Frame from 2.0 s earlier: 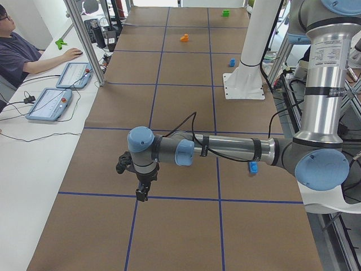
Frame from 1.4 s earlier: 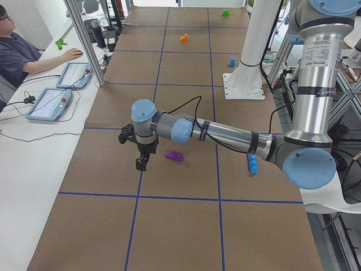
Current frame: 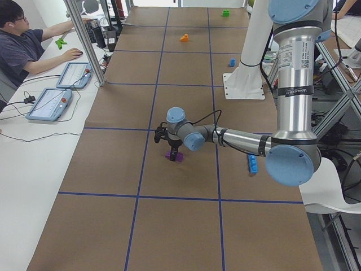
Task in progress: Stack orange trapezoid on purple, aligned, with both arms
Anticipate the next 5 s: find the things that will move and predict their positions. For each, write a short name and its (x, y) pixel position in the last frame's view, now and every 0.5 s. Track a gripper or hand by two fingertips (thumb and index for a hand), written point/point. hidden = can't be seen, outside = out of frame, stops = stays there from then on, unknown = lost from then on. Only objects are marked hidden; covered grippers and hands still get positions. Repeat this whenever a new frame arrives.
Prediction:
purple trapezoid block: (174, 156) (174, 153) (172, 143) (166, 117) (165, 97) (164, 79) (165, 82) stops
hand on the right: (76, 51)/(83, 52) (76, 51)/(83, 52) (76, 51)/(83, 52) (76, 51)/(83, 52) (76, 51)/(83, 52) (76, 51)/(83, 52) (76, 51)/(83, 52) (75, 50)/(81, 51) (74, 49)/(80, 50) (69, 48)/(75, 49) (64, 45)/(70, 47)
robot's left gripper: (173, 160)/(177, 147) (175, 159)/(177, 152) (174, 149)/(175, 144) (164, 116)/(166, 112) (161, 88)/(163, 85) (164, 81)/(166, 78) (166, 84)/(168, 81) (165, 85)/(168, 80) (158, 79)/(163, 72) (149, 73)/(154, 65) (146, 75)/(152, 67)
robot's right gripper: (175, 4)/(175, 1) (175, 4)/(175, 1) (174, 4)/(174, 1) (174, 4)/(174, 1) (174, 4)/(174, 1) (174, 5)/(174, 1) (174, 5)/(174, 2) (174, 6)/(174, 2) (172, 7)/(172, 4) (173, 19)/(174, 15) (180, 30)/(181, 26)

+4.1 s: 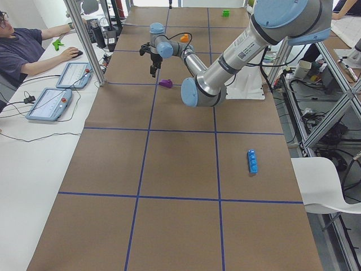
orange trapezoid block: (184, 38) hidden hidden hidden hidden hidden (171, 41) hidden hidden hidden hidden
hand on the left: outside outside (25, 20)/(21, 16) (20, 24)/(15, 19) (19, 23)/(13, 18) (19, 15)/(13, 10) (19, 7)/(14, 2) (18, 7)/(13, 2) (18, 9)/(12, 3) (17, 13)/(13, 8) (17, 18)/(13, 13)
hand on the right: (73, 49)/(80, 50) (68, 47)/(74, 48) (62, 45)/(68, 46) stops
robot's left gripper: (154, 77)/(159, 69) (148, 72)/(154, 65) (145, 76)/(152, 69) (144, 78)/(151, 70) (144, 78)/(151, 70) (144, 79)/(151, 72) (139, 92)/(147, 84) (132, 110)/(142, 102) (131, 118)/(141, 109) stops
robot's right gripper: (171, 10)/(171, 6) (175, 23)/(176, 19) (182, 33)/(182, 28) (185, 39)/(185, 34) (186, 41)/(185, 38) (184, 42)/(183, 40) (173, 44)/(174, 42) (170, 58)/(171, 56) (168, 71)/(170, 68) (167, 77)/(169, 74) (167, 79)/(169, 76)

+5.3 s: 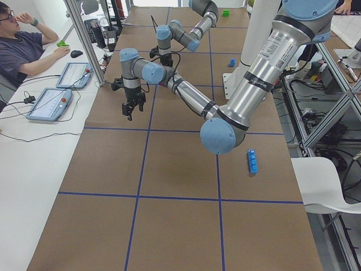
robot's left gripper: (130, 120)/(141, 112) (131, 120)/(141, 112) (131, 121)/(141, 112) (131, 121)/(141, 113) (131, 121)/(141, 113) (130, 121)/(141, 112) (127, 136)/(139, 126) (128, 168)/(138, 153) (132, 194)/(143, 176) (136, 204)/(146, 185) (135, 203)/(145, 184)
robot's right gripper: (167, 79)/(169, 77) (167, 80)/(169, 77) (168, 81)/(170, 78) (168, 82)/(170, 80) (167, 83)/(170, 80) (163, 79)/(168, 73) (156, 53)/(161, 49) (160, 32)/(162, 27) (163, 20)/(164, 14) (165, 9)/(166, 4) (172, 7)/(172, 3)

